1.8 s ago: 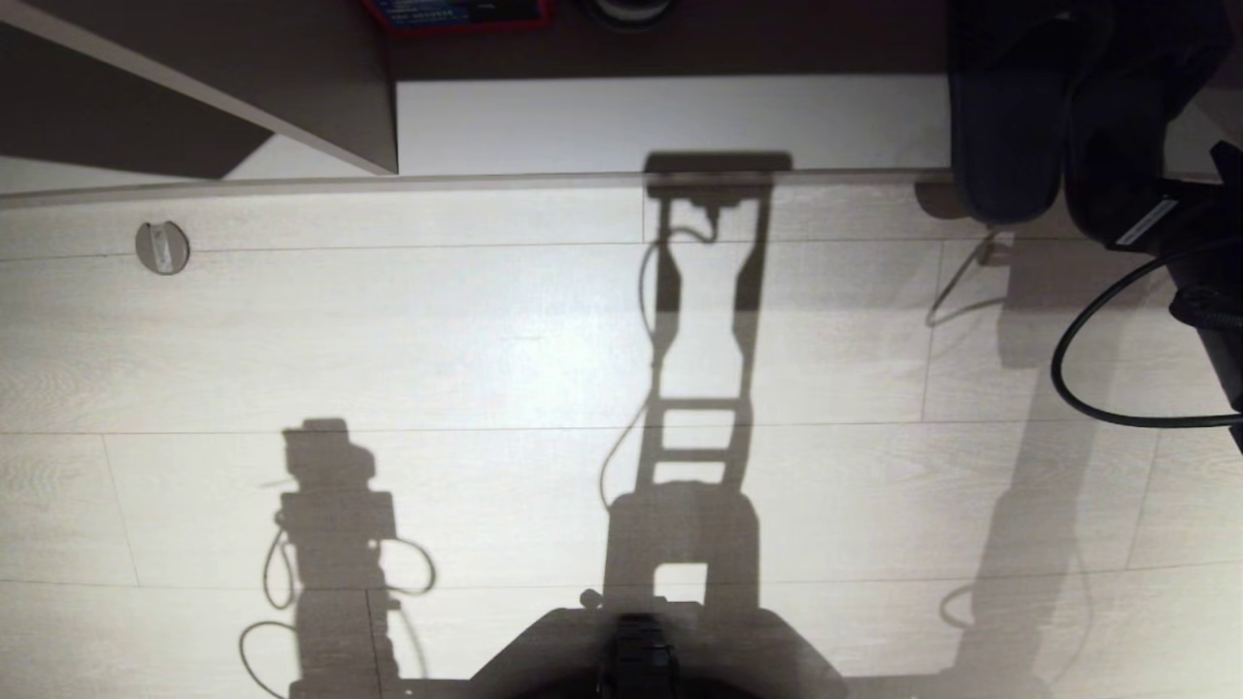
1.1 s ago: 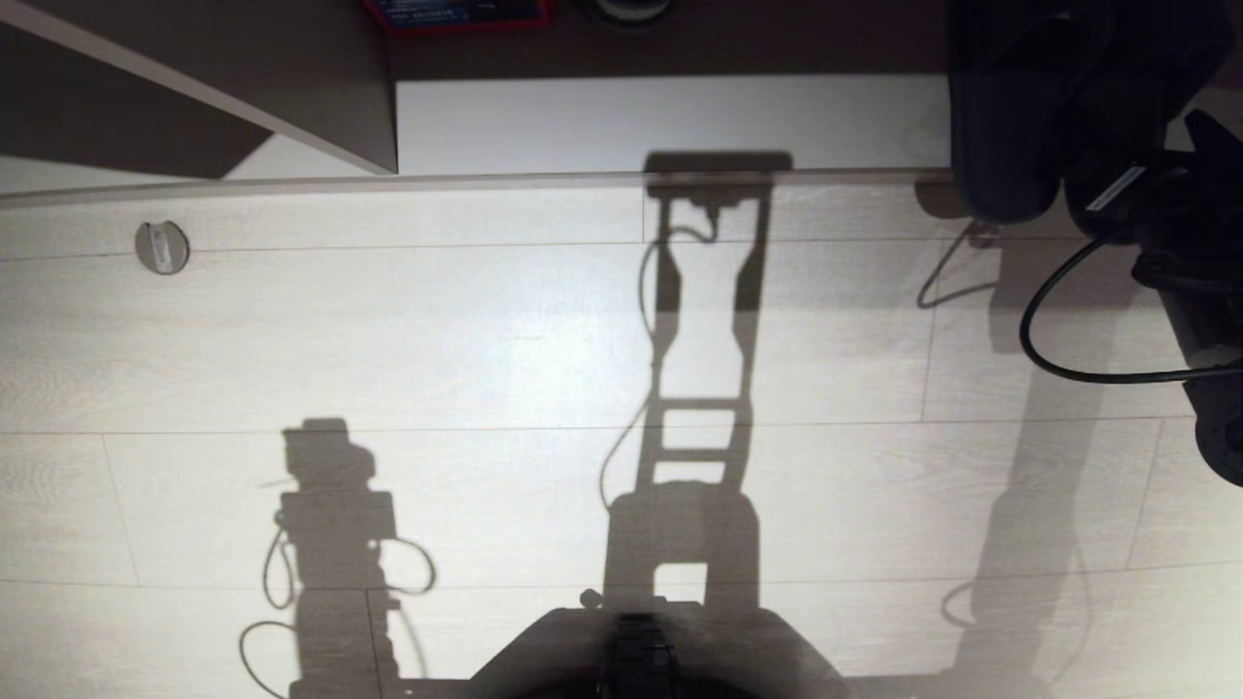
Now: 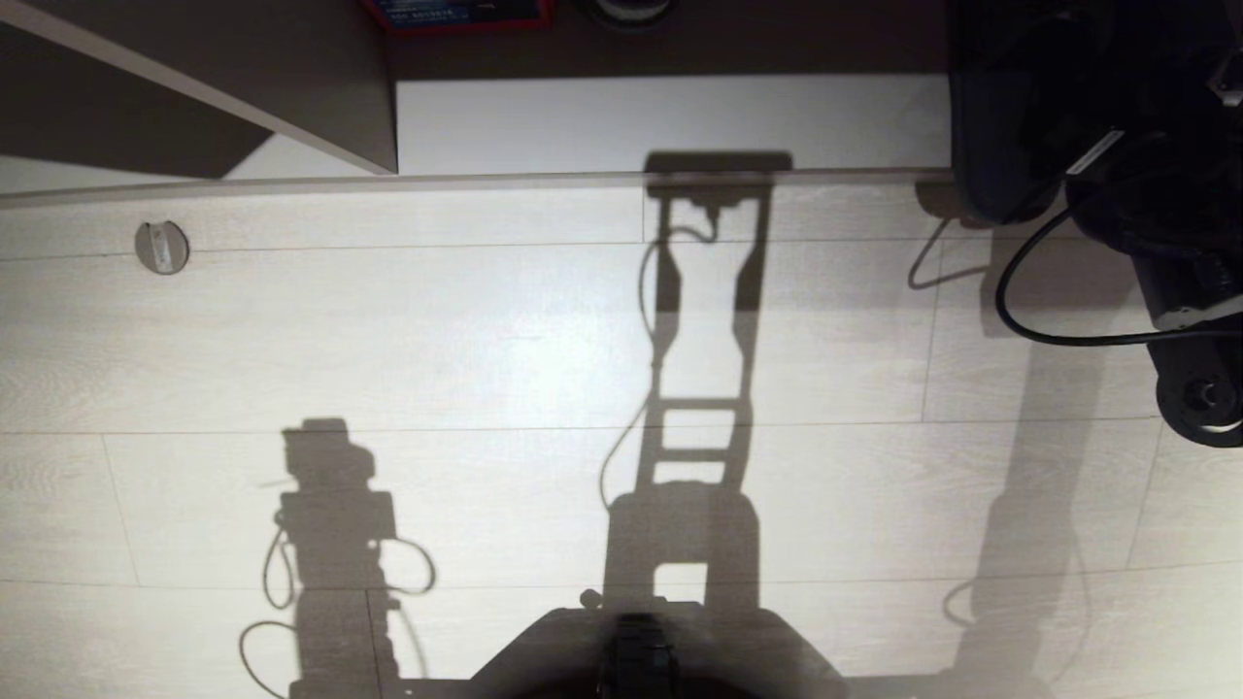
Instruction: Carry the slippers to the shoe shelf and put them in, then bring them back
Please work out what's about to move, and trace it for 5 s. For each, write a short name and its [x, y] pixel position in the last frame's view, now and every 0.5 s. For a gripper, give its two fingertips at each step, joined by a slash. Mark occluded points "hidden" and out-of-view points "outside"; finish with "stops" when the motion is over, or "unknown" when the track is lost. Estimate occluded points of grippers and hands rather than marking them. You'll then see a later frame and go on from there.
dark grey slipper: [1006, 82] [1006, 82] [1006, 82] [1006, 82] [1012, 80] [1020, 79] [1027, 78] [1061, 56] [1088, 58] [1115, 86] [1152, 141]
dark grey slipper: [1123, 93] [1123, 93] [1123, 93] [1123, 93] [1121, 91] [1120, 88] [1119, 85] [1154, 62] [1186, 64] [1206, 74] hidden
robot's right gripper: [1054, 74]/[1180, 85] [1052, 63]/[1178, 74] [1047, 53]/[1173, 63] [1045, 41]/[1171, 51] [1043, 36]/[1170, 45] [1067, 39]/[1142, 44] [1102, 43]/[1105, 43] [1122, 21]/[1126, 22] outside [1160, 83]/[1164, 83] [1233, 115]/[1238, 115]

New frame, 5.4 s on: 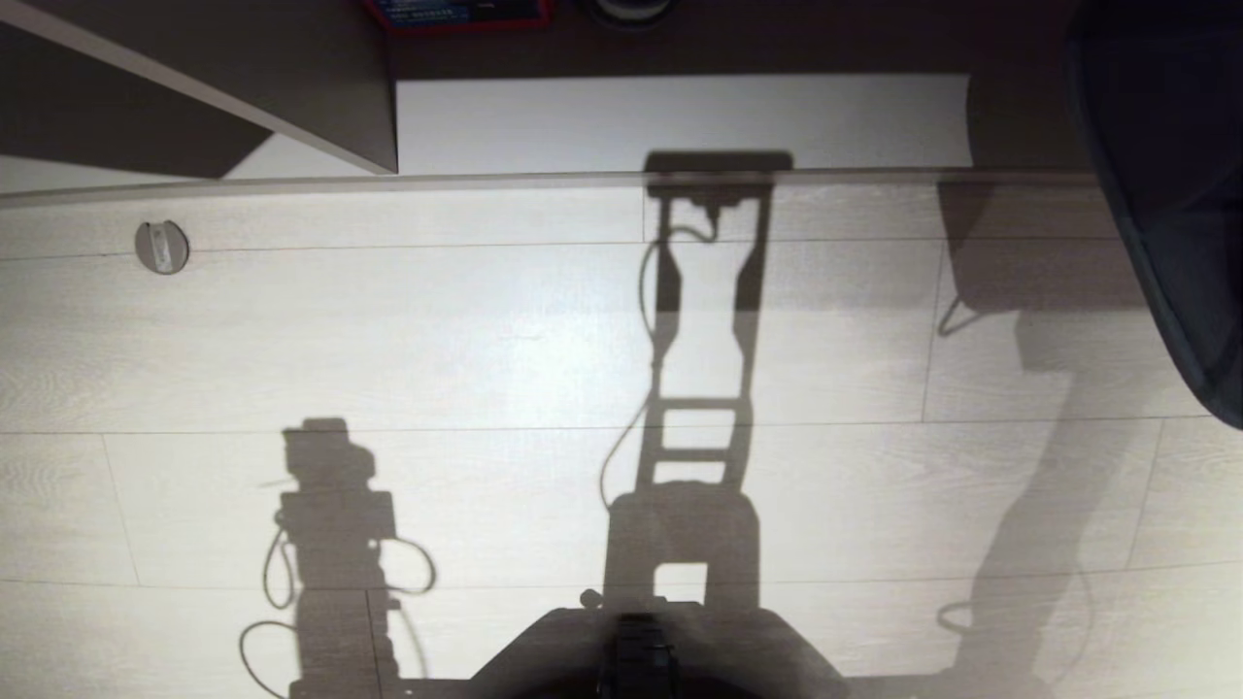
dark grey slipper: [1181, 184] [1195, 345] [1185, 463] [1163, 561] [1145, 635] [1139, 643] [1134, 651] stops
dark grey slipper: hidden hidden hidden hidden [1235, 585] [1234, 600] [1232, 615] [1231, 625] stops

